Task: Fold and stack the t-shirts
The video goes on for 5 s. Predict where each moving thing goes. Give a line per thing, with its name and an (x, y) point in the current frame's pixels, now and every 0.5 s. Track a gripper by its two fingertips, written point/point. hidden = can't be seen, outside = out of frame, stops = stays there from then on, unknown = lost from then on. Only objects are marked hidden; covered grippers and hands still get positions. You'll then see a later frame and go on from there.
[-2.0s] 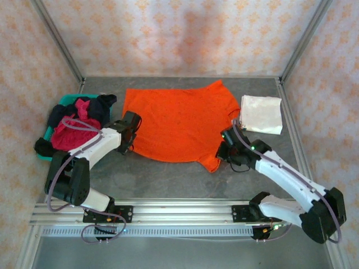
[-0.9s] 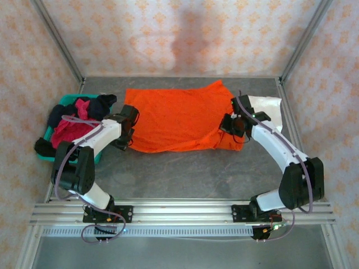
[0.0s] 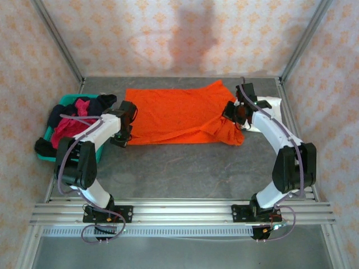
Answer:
robot's left gripper: (121, 141)/(121, 141) (121, 139)/(121, 139) (123, 136)/(123, 136) (123, 130)/(123, 130) (124, 126)/(124, 126) (124, 123)/(124, 123) (121, 128)/(129, 117) (130, 127)/(144, 115) (135, 139)/(147, 126) stops
robot's right gripper: (226, 115)/(226, 115) (226, 110)/(226, 110) (225, 109)/(225, 109) (227, 109)/(227, 109) (226, 110)/(226, 110) (226, 110)/(226, 110) (220, 105)/(229, 109) (228, 122)/(235, 124) (233, 129)/(233, 129) (235, 121)/(235, 121) (237, 118)/(237, 118)

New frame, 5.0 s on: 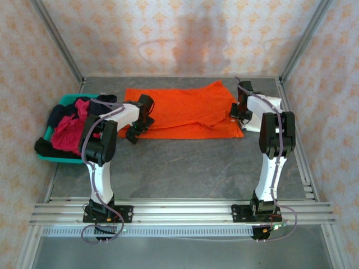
orange t-shirt: (181, 113) (181, 113) (181, 113) (182, 113) (182, 126) (182, 132) stops
robot's left gripper: (135, 140)/(146, 127) (135, 139)/(146, 126) (136, 126)/(148, 112) (130, 132)/(142, 120) (124, 150)/(137, 137) (120, 147)/(133, 132) (123, 152)/(130, 143) (126, 149)/(129, 144) (127, 139)/(129, 135) (124, 138)/(133, 125) (139, 150)/(147, 138)
robot's right gripper: (237, 118)/(237, 118) (233, 119)/(242, 122) (240, 134)/(240, 134) (242, 131)/(242, 131) (245, 149)/(245, 149) (241, 136)/(248, 140) (236, 136)/(243, 139) (236, 135)/(243, 139) (235, 134)/(242, 137) (206, 138)/(214, 139) (201, 141)/(207, 142)

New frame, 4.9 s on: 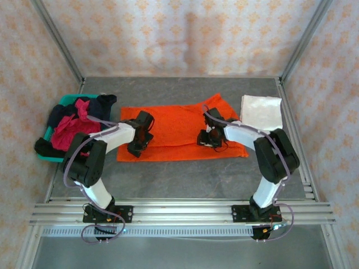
robot's left gripper: (138, 152)/(147, 141) (139, 141)/(147, 130) (136, 135)/(146, 124) (130, 147)/(141, 136) (127, 127)/(140, 116) (123, 116)/(132, 110) (118, 117)/(125, 112) (121, 115)/(124, 113) (123, 112)/(123, 112) (125, 111)/(125, 111) (127, 112)/(127, 112)
robot's right gripper: (200, 143)/(206, 144) (206, 129)/(212, 131) (214, 119)/(221, 122) (218, 130)/(224, 132) (217, 115)/(225, 117) (217, 107)/(225, 110) (217, 113)/(225, 115) (217, 115)/(225, 117) (218, 109)/(226, 111) (220, 104)/(226, 107) (217, 100)/(224, 102)

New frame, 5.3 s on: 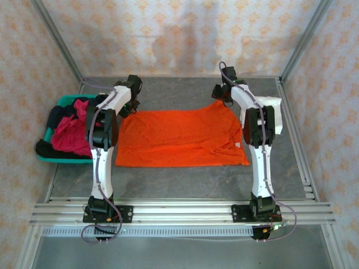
orange t-shirt: (182, 137) (182, 137) (182, 137) (181, 136) (181, 136) (181, 140) (181, 144) (180, 147) stops
robot's left gripper: (124, 115)/(128, 111) (120, 115)/(127, 108) (123, 113)/(124, 112) (123, 112)/(123, 112) (119, 108)/(119, 108) (118, 116)/(118, 116) (116, 124)/(116, 123) (113, 130)/(113, 129) (115, 140)/(115, 140) (114, 141)/(114, 140) (114, 150)/(114, 149)
robot's right gripper: (215, 95)/(221, 97) (217, 101)/(217, 101) (218, 102)/(218, 102) (219, 97)/(219, 98) (223, 99)/(223, 99) (228, 110)/(228, 110) (232, 120)/(232, 120) (234, 136)/(234, 136) (233, 140)/(233, 140) (233, 143)/(233, 143) (233, 144)/(233, 144)

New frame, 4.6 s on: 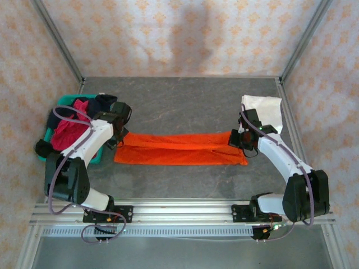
robot's left gripper: (114, 140)/(114, 140) (114, 151)/(114, 150) (106, 156)/(118, 145) (125, 143)/(132, 137) (129, 148)/(135, 144) stops
robot's right gripper: (233, 143)/(233, 143) (233, 146)/(233, 146) (228, 143)/(238, 146) (221, 143)/(228, 144) (224, 150)/(232, 152) (231, 156)/(237, 158) (236, 152)/(236, 152) (235, 155)/(239, 156) (237, 156)/(237, 156) (235, 143)/(235, 143) (230, 135)/(232, 135)

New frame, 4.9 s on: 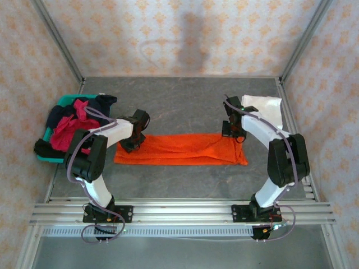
orange t-shirt: (181, 149) (179, 146) (178, 143) (177, 141) (176, 138) (176, 138) (176, 133) (176, 129) stops
robot's left gripper: (129, 148)/(135, 143) (131, 144)/(141, 138) (137, 143)/(147, 138) (135, 157)/(146, 151) (144, 158)/(156, 152) (128, 164)/(139, 157) (134, 173)/(140, 169) (145, 172)/(153, 168) (130, 165)/(145, 158) (126, 166)/(142, 159) (126, 171)/(141, 165)
robot's right gripper: (231, 135)/(231, 135) (228, 138)/(237, 140) (225, 145)/(231, 147) (210, 110)/(217, 113) (202, 100)/(211, 104) (193, 120)/(199, 122) (194, 111)/(199, 113) (182, 102)/(191, 105) (188, 133)/(198, 137) (174, 170)/(178, 173) (174, 172)/(174, 172)

